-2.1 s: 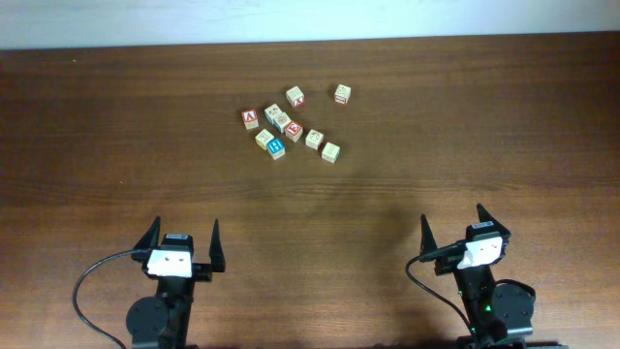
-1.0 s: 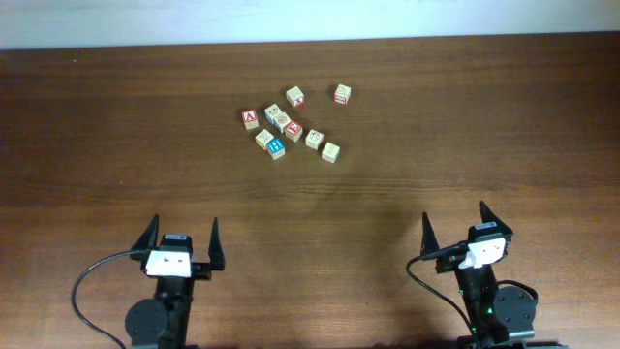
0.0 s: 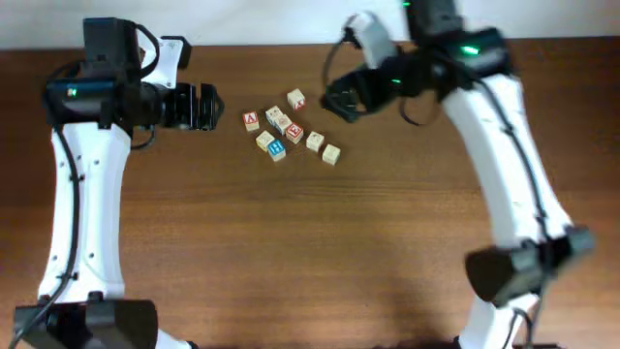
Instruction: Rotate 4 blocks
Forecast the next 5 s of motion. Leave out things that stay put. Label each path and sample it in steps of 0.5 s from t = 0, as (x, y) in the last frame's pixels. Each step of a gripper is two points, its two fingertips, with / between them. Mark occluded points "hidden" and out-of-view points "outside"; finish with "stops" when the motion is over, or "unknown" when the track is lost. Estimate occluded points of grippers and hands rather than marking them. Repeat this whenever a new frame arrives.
wooden block with red side marking: (315, 141) hidden (322, 139) (305, 188) (301, 201) stops
wooden block with green side marking: (331, 154) (331, 152) (336, 155) hidden hidden (341, 161) (325, 168) (324, 194) (324, 199) stops
blue H block: (276, 148) (276, 148) (276, 148) hidden hidden (276, 148) (276, 148) (276, 148) (296, 154) (322, 160) (344, 170)
robot's right gripper: (326, 104)/(360, 79) (306, 148)/(321, 129) (322, 110)/(331, 106) (298, 199)/(307, 198) (327, 139)/(349, 133) (331, 161)/(347, 155) (318, 168)/(329, 167) (316, 203)/(333, 202) (271, 139)/(293, 131) (273, 152)/(280, 148) (341, 178)/(350, 176)

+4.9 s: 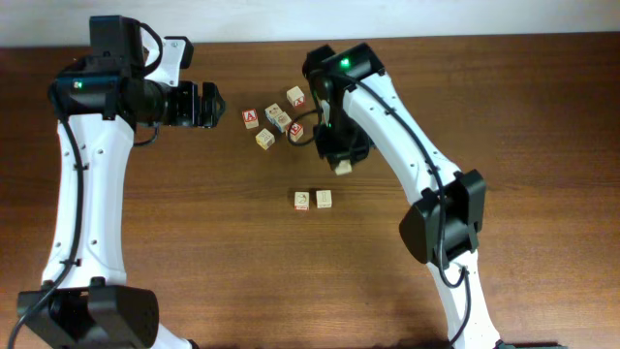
wooden block with green side marking: (324, 199) (323, 199) (322, 199) (322, 199) (322, 199) (322, 199) (322, 199) (322, 199) (322, 199) (316, 200) (310, 200)
blue H block: (342, 166) (349, 186) (347, 197) (347, 197) (347, 197) (346, 197) (339, 198) (338, 198) (338, 198) (331, 199) (325, 200)
red E block: (294, 131) (294, 131) (294, 131) hidden hidden hidden (365, 197) (366, 196) (363, 197) (348, 200) (340, 202)
robot's left gripper: (175, 105)/(223, 106) (175, 104)/(223, 106) (175, 104)/(223, 106) (175, 104)/(223, 106) (175, 105)/(223, 106) (175, 103)/(223, 105) (175, 104)/(223, 105) (175, 100)/(223, 101) (236, 125)/(238, 125) (248, 126)/(253, 127) (253, 132)/(260, 132)
robot's right gripper: (337, 166)/(346, 165) (344, 192)/(352, 192) (324, 150)/(352, 147) (287, 139)/(305, 127) (306, 109)/(319, 101) (374, 182)/(385, 182) (355, 197)/(376, 198) (399, 196)/(400, 196) (376, 192)/(376, 192) (359, 194)/(359, 194) (358, 197)/(363, 198)

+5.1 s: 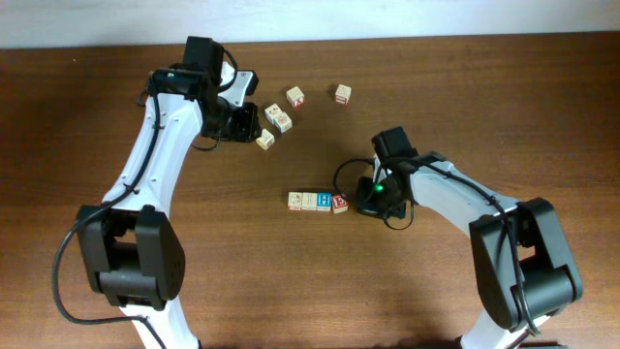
wooden block with red side marking: (294, 201) (294, 201) (294, 201) (294, 201) (295, 201) (297, 201) (296, 201) (294, 201) (288, 198) (278, 197) (294, 205)
wooden block with green side marking: (309, 201) (309, 201) (309, 201) (309, 201) (310, 201) (311, 201) (311, 201) (308, 201) (301, 197) (287, 193) (294, 200)
blue H block: (324, 201) (324, 201) (324, 201) (324, 201) (324, 201) (326, 201) (326, 202) (323, 202) (315, 196) (296, 190) (294, 195)
red E block: (339, 203) (339, 200) (339, 200) (337, 202) (338, 202) (340, 202) (340, 203) (337, 203) (330, 195) (307, 186) (294, 189)
robot's left gripper: (251, 132)/(261, 132) (250, 132)/(260, 133) (251, 130)/(260, 130) (256, 161)/(256, 161) (287, 196)/(287, 196) (291, 199)/(291, 199) (291, 199)/(291, 199) (289, 198)/(289, 198) (285, 197)/(285, 197) (275, 199)/(275, 199) (288, 201)/(288, 201)
robot's right gripper: (360, 211)/(362, 211) (345, 218)/(345, 218) (348, 200)/(348, 200) (368, 180)/(368, 180) (368, 196)/(369, 196) (353, 203)/(353, 203) (349, 202)/(349, 202) (346, 203)/(346, 203) (339, 195)/(339, 195) (315, 185)/(315, 185) (297, 188)/(297, 188)

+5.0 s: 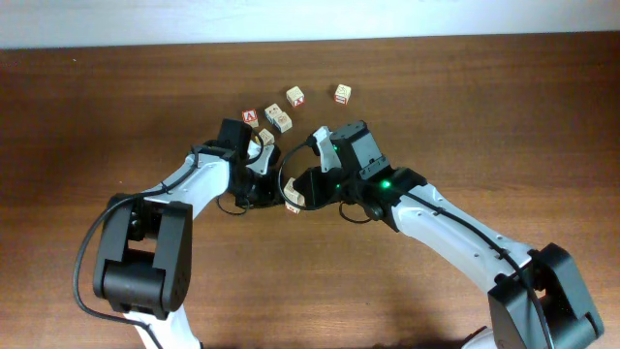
robot's left gripper: (288, 201)/(288, 201) (284, 197)/(284, 197) (284, 197)/(284, 197) (270, 193)/(270, 193) (270, 193)/(270, 193) (269, 193)/(269, 193) (183, 144)/(229, 134) stops
robot's right gripper: (297, 188)/(297, 188) (299, 180)/(299, 180) (293, 186)/(293, 186) (296, 183)/(296, 183) (297, 183)/(297, 183) (297, 178)/(297, 178) (380, 168)/(424, 161) (425, 207)/(472, 199) (445, 193)/(503, 182) (428, 216)/(479, 205) (429, 216)/(481, 205)

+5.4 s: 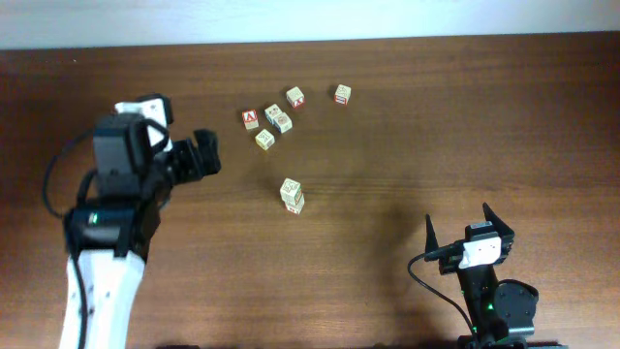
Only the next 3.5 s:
robot's left gripper: (162, 146)/(213, 135) (155, 195)/(210, 195) (152, 210)/(209, 215) (153, 218)/(208, 222) stops

